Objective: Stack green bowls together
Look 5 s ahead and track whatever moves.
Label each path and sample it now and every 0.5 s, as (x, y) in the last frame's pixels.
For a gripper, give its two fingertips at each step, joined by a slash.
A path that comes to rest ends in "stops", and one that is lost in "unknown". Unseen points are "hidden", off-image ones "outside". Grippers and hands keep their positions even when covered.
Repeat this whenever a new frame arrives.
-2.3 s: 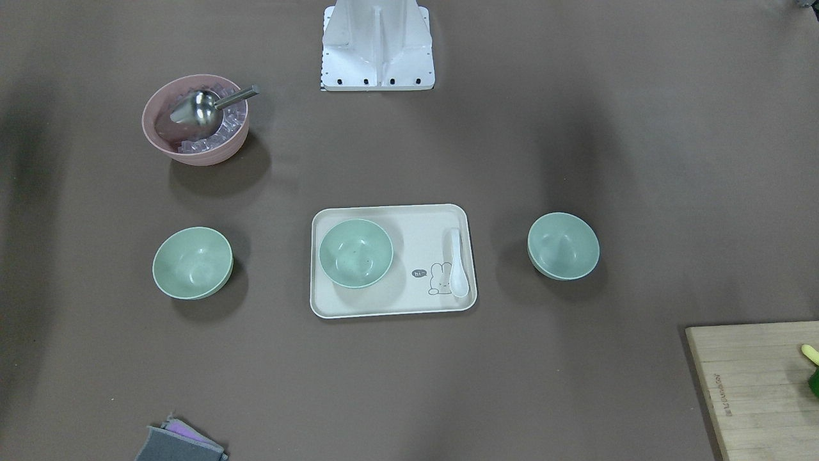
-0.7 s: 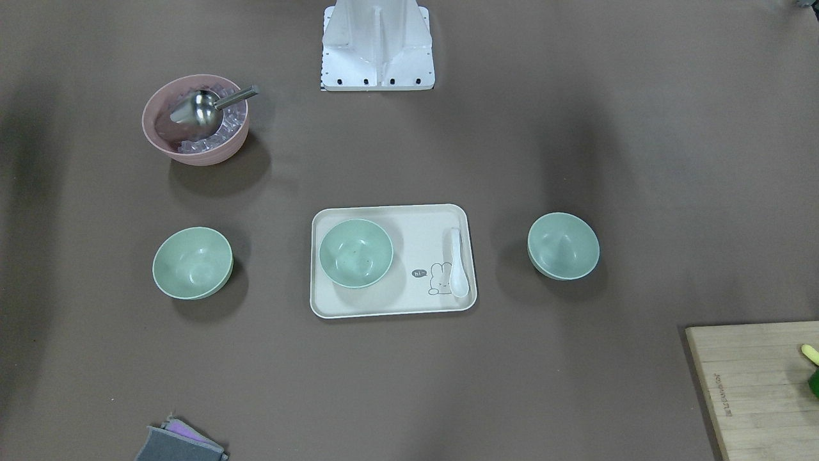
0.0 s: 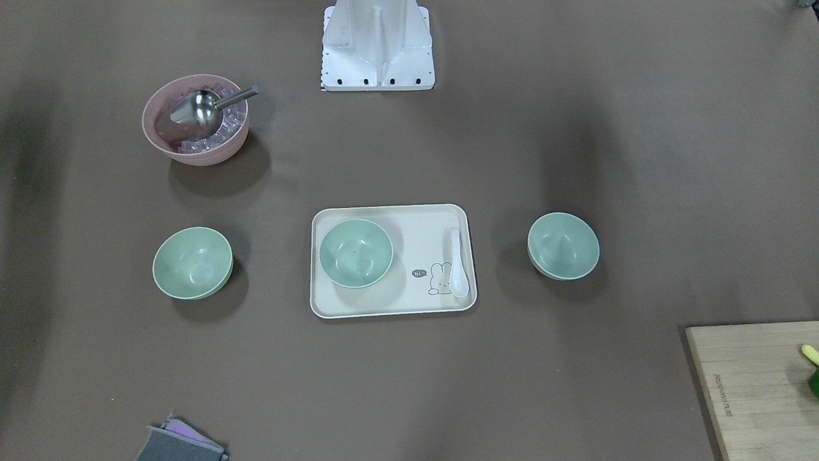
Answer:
green bowl: (563, 246) (563, 246) (563, 246) (563, 246) (563, 246) (563, 246) (563, 246) (565, 244) (568, 242) (558, 243) (546, 243)
robot's left gripper: outside outside outside outside/(810, 191) (735, 238)/(686, 230) (630, 246)/(585, 241) (614, 250)/(573, 246) (588, 249)/(584, 248) (597, 246)/(595, 245) (582, 245)/(580, 245) (577, 244)/(575, 244)
robot's right gripper: outside outside outside outside outside outside outside outside (4, 241)/outside (113, 260)/(55, 267) (168, 275)/(117, 282)

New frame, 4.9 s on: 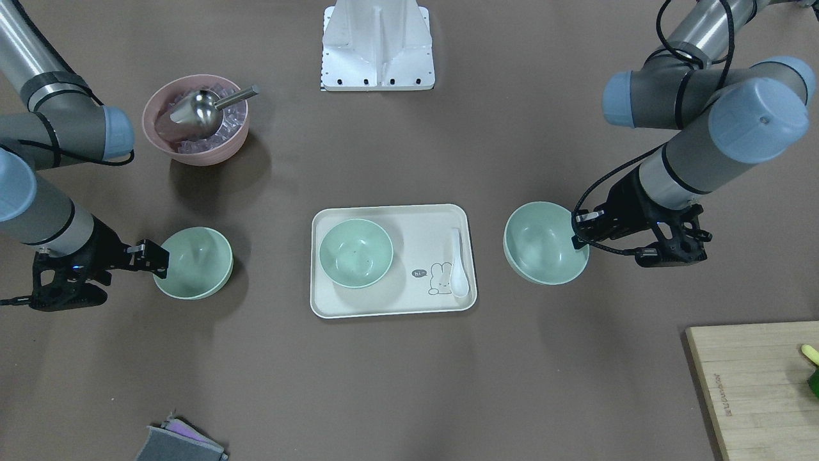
green bowl: (546, 243) (542, 243) (520, 242) (461, 239) (402, 236) (362, 238) (344, 245) (346, 245) stops
green bowl: (193, 262) (193, 262) (188, 265) (171, 273) (154, 281) (145, 286) (142, 287) (142, 287) (141, 287) (141, 287) (147, 284)
robot's left gripper: (577, 244)/(575, 244) (575, 244)/(573, 244) (567, 244)/(565, 244) (526, 236)/(524, 237) (455, 228)/(453, 229) (390, 221)/(388, 222) (384, 234)/(382, 235) (388, 243)/(386, 244) (390, 241)/(388, 241) (388, 238)/(386, 238) (392, 245)/(382, 246)
robot's right gripper: (165, 275)/(113, 282) (183, 268)/(136, 275) (169, 275)/(157, 277) (152, 279)/(150, 280) (121, 288)/(119, 289) (108, 291)/(106, 291) stops

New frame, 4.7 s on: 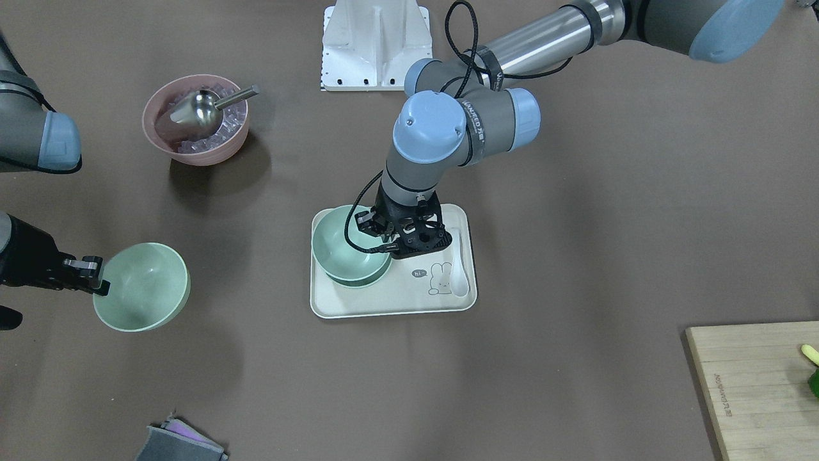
green bowl: (141, 287) (150, 283) (159, 279) (208, 265) (279, 244) (340, 227) (345, 235) (348, 240) (350, 243) stops
robot's left gripper: (387, 237)/(385, 238) (402, 248)/(377, 250) (424, 245)/(377, 247) (495, 231)/(445, 232) (564, 230)/(512, 228) (574, 230)/(521, 228) stops
robot's right gripper: (107, 291)/(105, 291) (106, 291)/(104, 291) (118, 286)/(116, 286) (158, 269)/(155, 270) (257, 246)/(254, 246) (302, 232)/(300, 232) (308, 243)/(306, 243) (311, 244)/(309, 244) (315, 248)/(313, 249) (323, 247)/(311, 248) (340, 242)/(295, 248)

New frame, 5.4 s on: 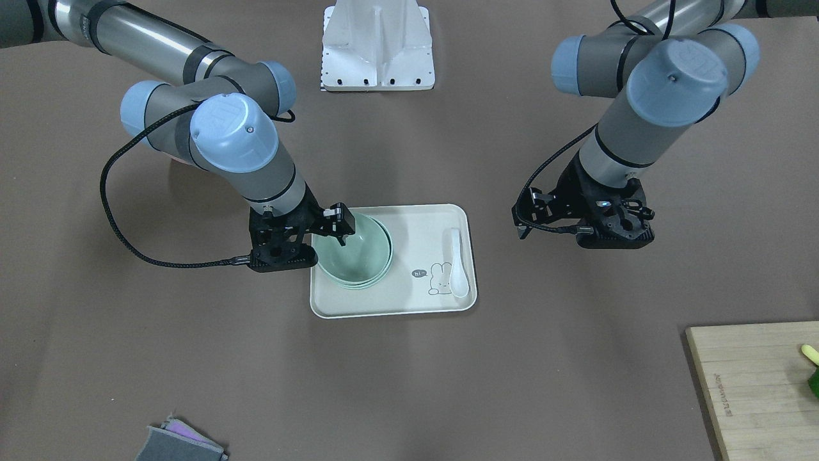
robot's left gripper: (573, 235)/(522, 234) (574, 235)/(522, 234) (574, 234)/(522, 233) (587, 235)/(535, 234) (670, 250)/(616, 251) (803, 246)/(745, 245) outside outside outside outside outside
robot's right gripper: (342, 241)/(292, 248) (343, 241)/(293, 247) (340, 243)/(290, 249) (300, 245)/(247, 249) (171, 261)/(111, 267) outside outside outside stops

